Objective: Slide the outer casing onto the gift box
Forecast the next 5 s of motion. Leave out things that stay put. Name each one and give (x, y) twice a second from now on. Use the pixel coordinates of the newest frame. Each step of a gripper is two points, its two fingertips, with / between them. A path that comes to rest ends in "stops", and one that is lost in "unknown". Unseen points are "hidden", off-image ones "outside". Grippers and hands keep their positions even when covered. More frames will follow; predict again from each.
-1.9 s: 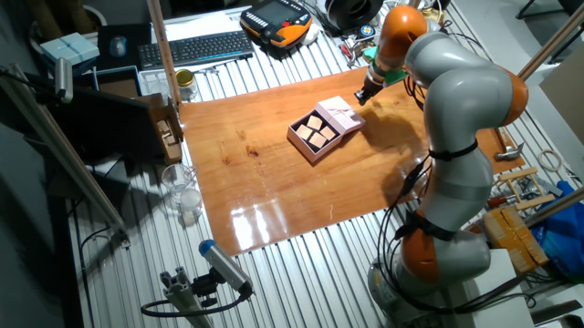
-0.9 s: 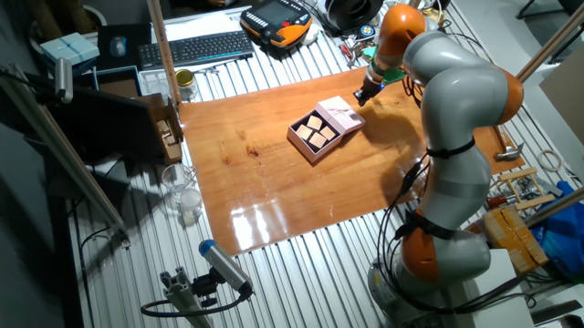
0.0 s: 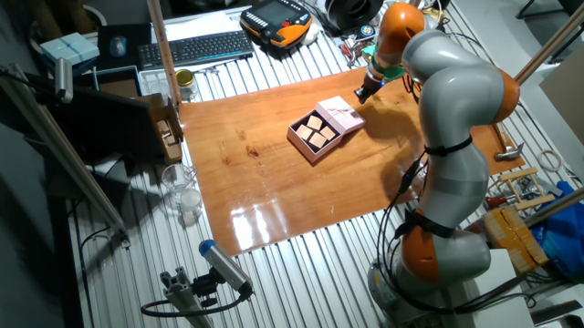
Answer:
gripper: (359, 102)/(359, 102) (358, 101)/(358, 101) (358, 101)/(358, 101) (358, 103)/(358, 103) (355, 106)/(355, 106) (353, 107)/(353, 107) (352, 108)/(352, 108) (351, 109)/(351, 109) (350, 109)/(350, 109) stops

